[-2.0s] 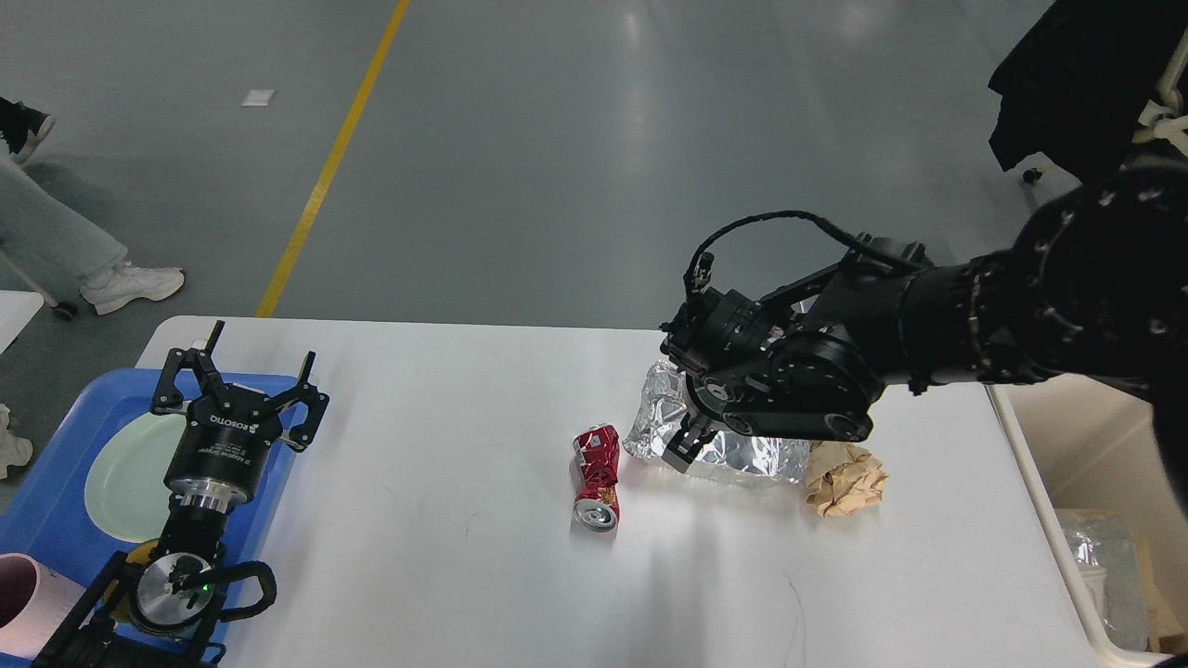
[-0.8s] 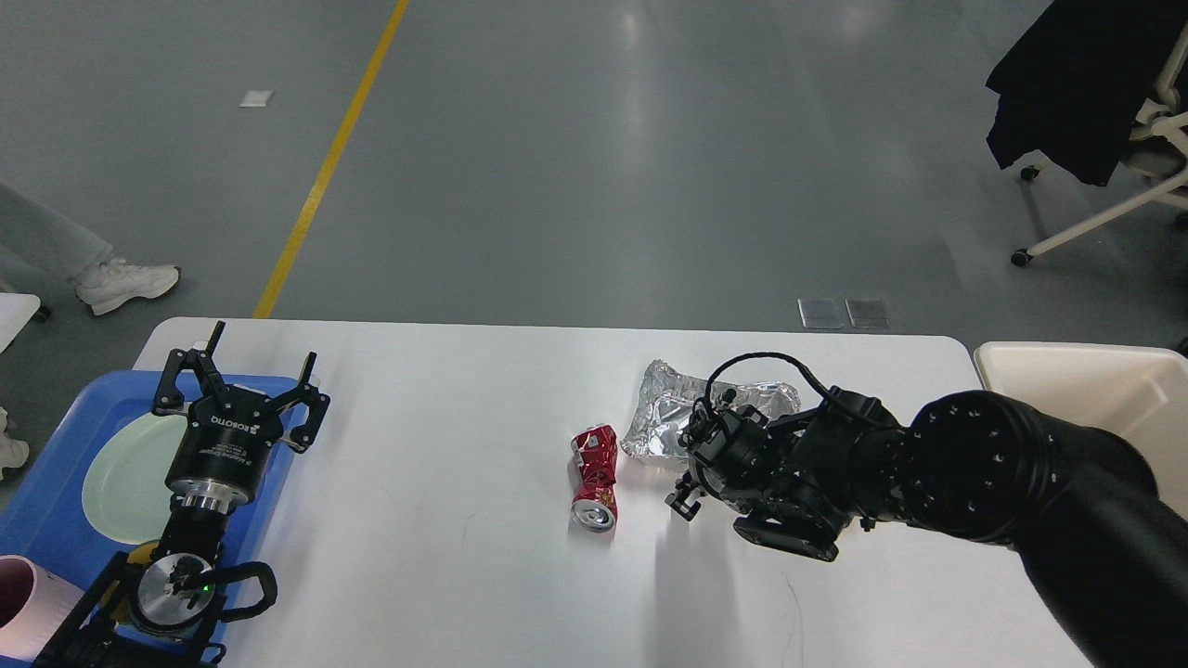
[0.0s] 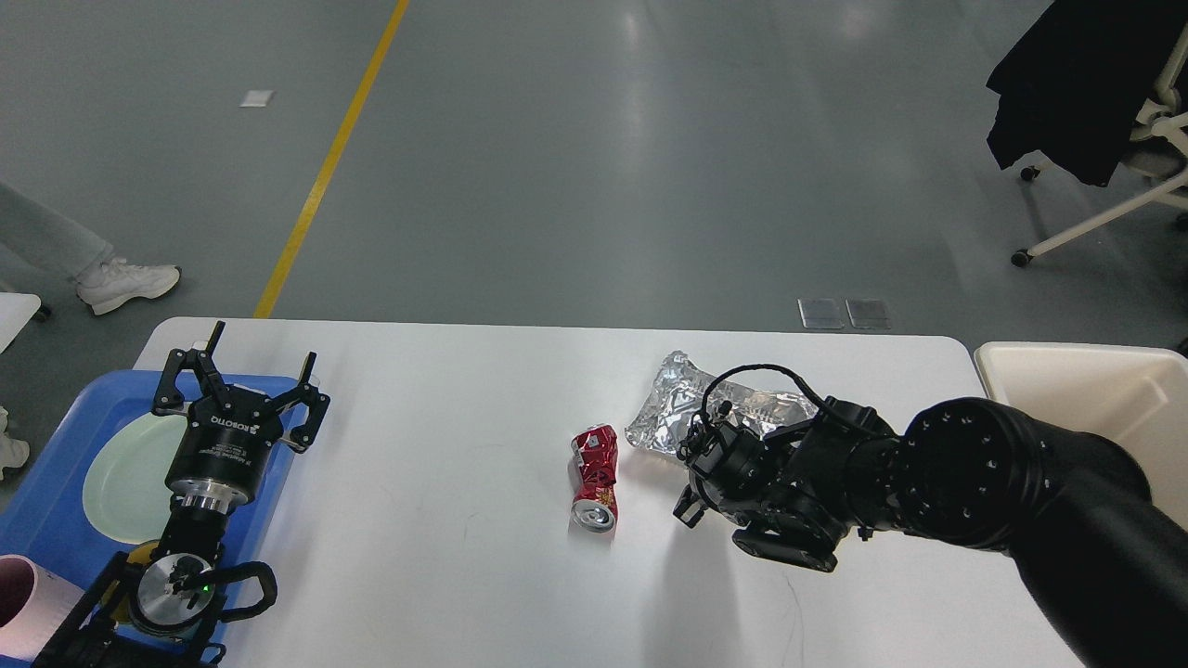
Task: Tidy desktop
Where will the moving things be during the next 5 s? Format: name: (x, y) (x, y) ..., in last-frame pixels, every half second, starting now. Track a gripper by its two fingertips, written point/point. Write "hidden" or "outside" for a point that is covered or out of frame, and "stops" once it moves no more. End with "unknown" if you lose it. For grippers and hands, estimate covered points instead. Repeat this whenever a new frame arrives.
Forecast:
crumpled silver foil tray: (720, 423) (724, 427) (788, 373) (960, 351) (1085, 356) (1178, 401) (1182, 511) (1160, 525) (1144, 534) (1127, 557) (1125, 562)
robot's right gripper: (702, 472)/(702, 472) (704, 482)/(704, 482) (715, 415)/(715, 415) (874, 346)/(874, 346) (969, 380)/(969, 380) outside (1173, 516)/(1173, 516) (1104, 534)/(1104, 534) (1064, 518)/(1142, 542) (1067, 494)/(1152, 518) (1099, 454)/outside

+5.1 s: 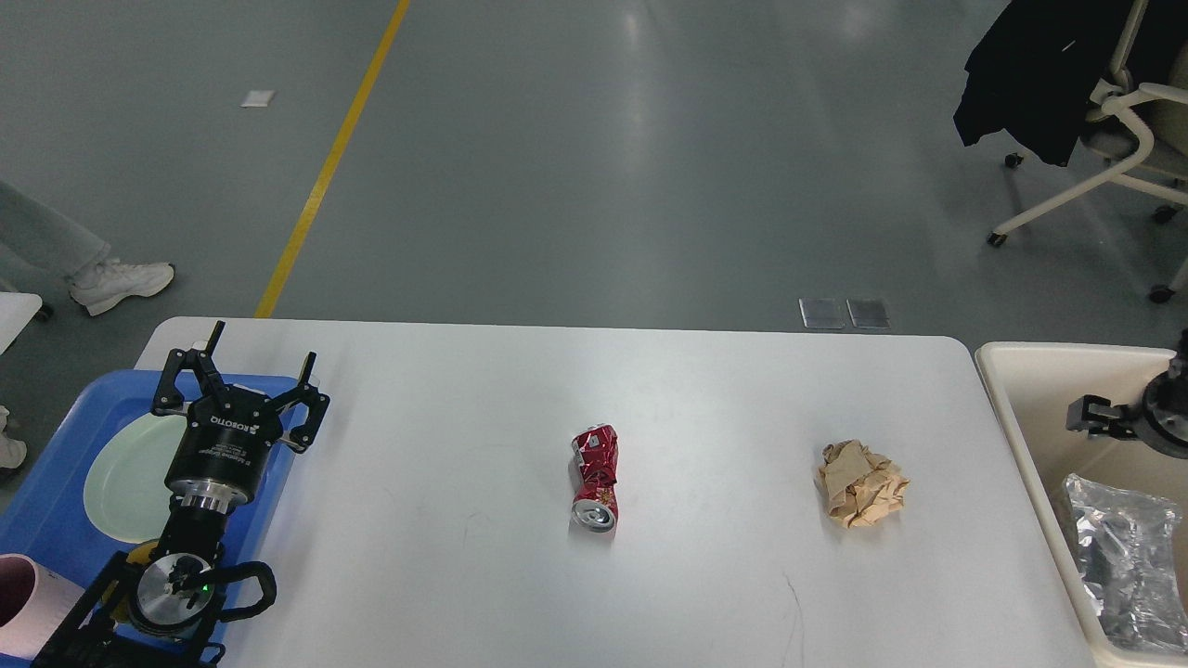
crumpled brown paper: (861, 484) (861, 484) (861, 484) (861, 484) (861, 484) (860, 481) (863, 484) (870, 490) (932, 471) (1012, 449) (1049, 429)
robot's right gripper: (1095, 440)/outside (998, 375)/(1108, 350) (877, 417)/(985, 400) (853, 420)/(945, 412) (835, 463)/(911, 469) (827, 462)/(894, 471) (862, 489)/(862, 489) (869, 495)/(869, 495) (916, 474)/(916, 474) (1018, 453)/(1018, 453) (1047, 436)/(1047, 436)

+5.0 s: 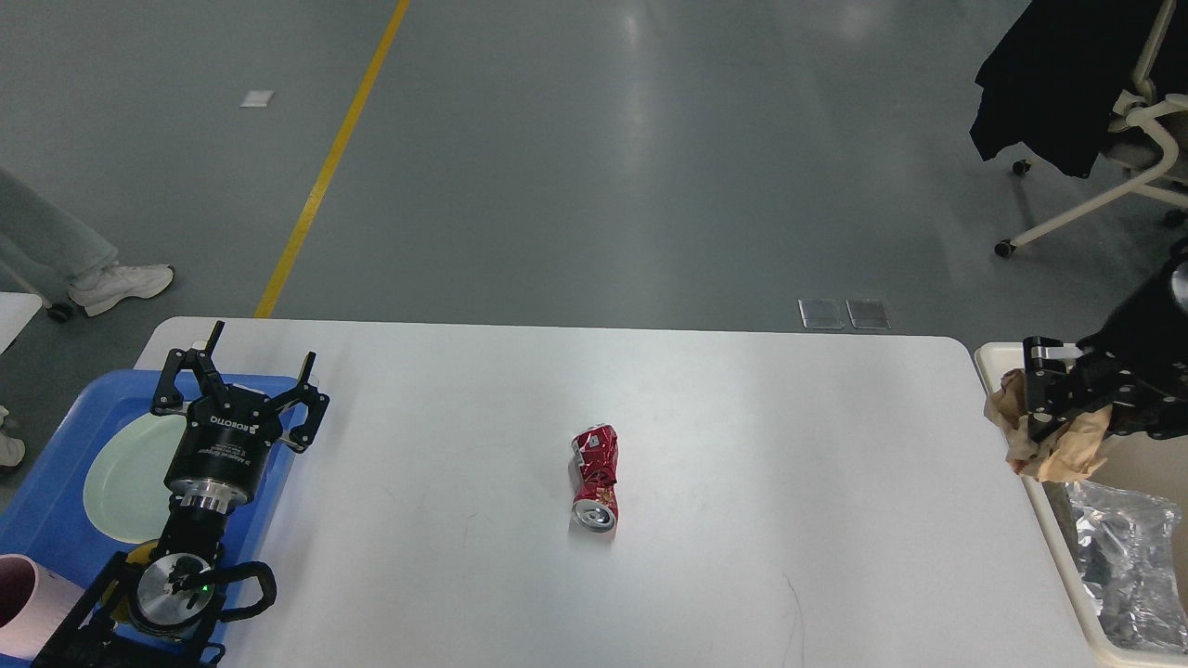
crumpled silver foil tray: (1125, 562) (1125, 562) (1124, 561) (1123, 558) (1123, 555) (1132, 538) stops
crumpled brown paper: (1049, 429) hidden hidden (1148, 576) (1151, 568) (1127, 603) stops
robot's right gripper: (1035, 437)/(1035, 437) outside outside (1147, 592)/(1147, 592) (1118, 558)/outside (1121, 558)/outside (1173, 471)/outside (1042, 374)/(1159, 360) (935, 427)/(1056, 414) (787, 386)/(884, 383) (608, 443)/(682, 447)

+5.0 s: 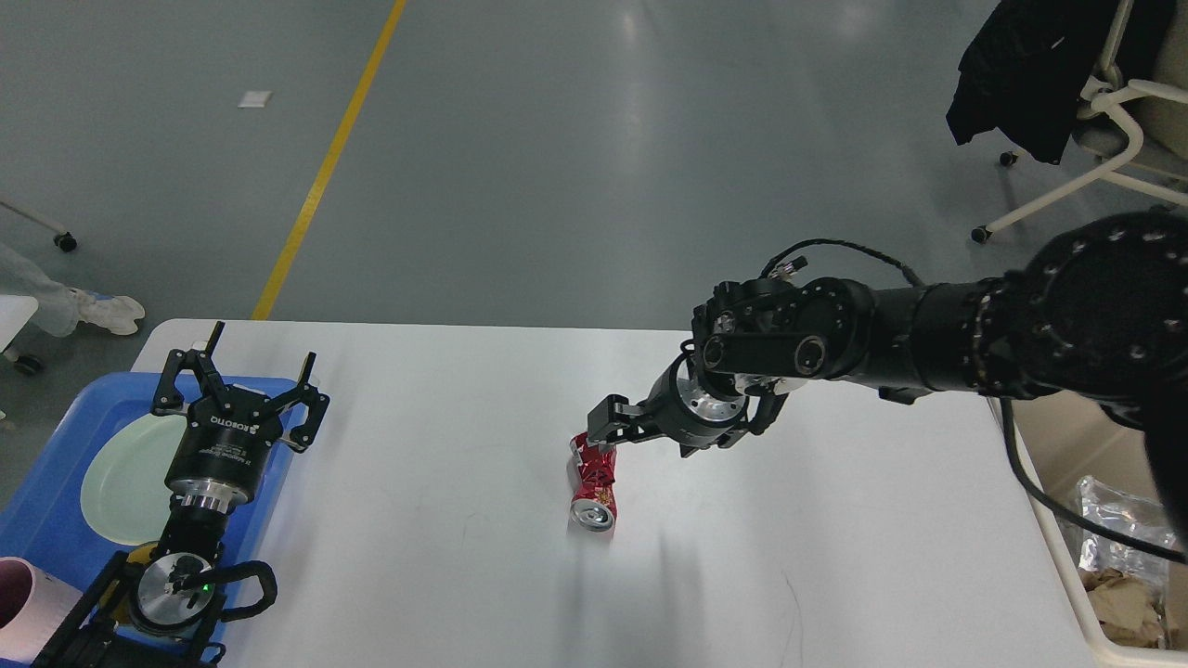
crushed red can: (594, 479) (594, 479) (594, 479) (594, 479) (594, 479) (595, 476) (600, 459) (649, 432) (875, 396) (1002, 389) (1143, 395)
robot's right gripper: (598, 451)/(672, 454) (578, 469)/(646, 475) (571, 482)/(635, 501) (574, 478)/(632, 499) (575, 480)/(632, 501) (594, 498)/(609, 503) (602, 500)/(602, 500) (637, 439)/(637, 439) (858, 399)/(858, 399) (1005, 413)/(1005, 413) outside

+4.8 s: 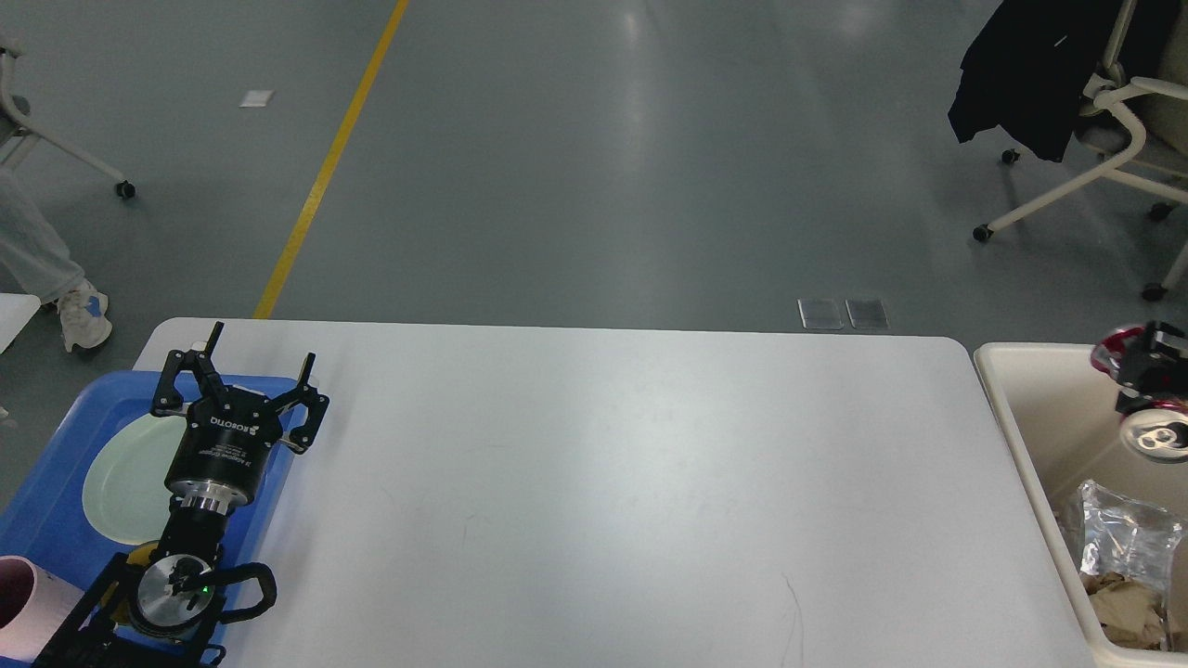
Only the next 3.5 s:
crushed red can: (1143, 395) hidden (1175, 536) (1167, 550) (1141, 572) (1139, 580) (1140, 583) hidden
robot's right gripper: (1104, 410)/(1104, 410) outside outside (1169, 588)/(1169, 588) (1130, 567)/outside (1178, 510)/outside (1159, 299)/(1111, 364) (1063, 279)/(994, 328)

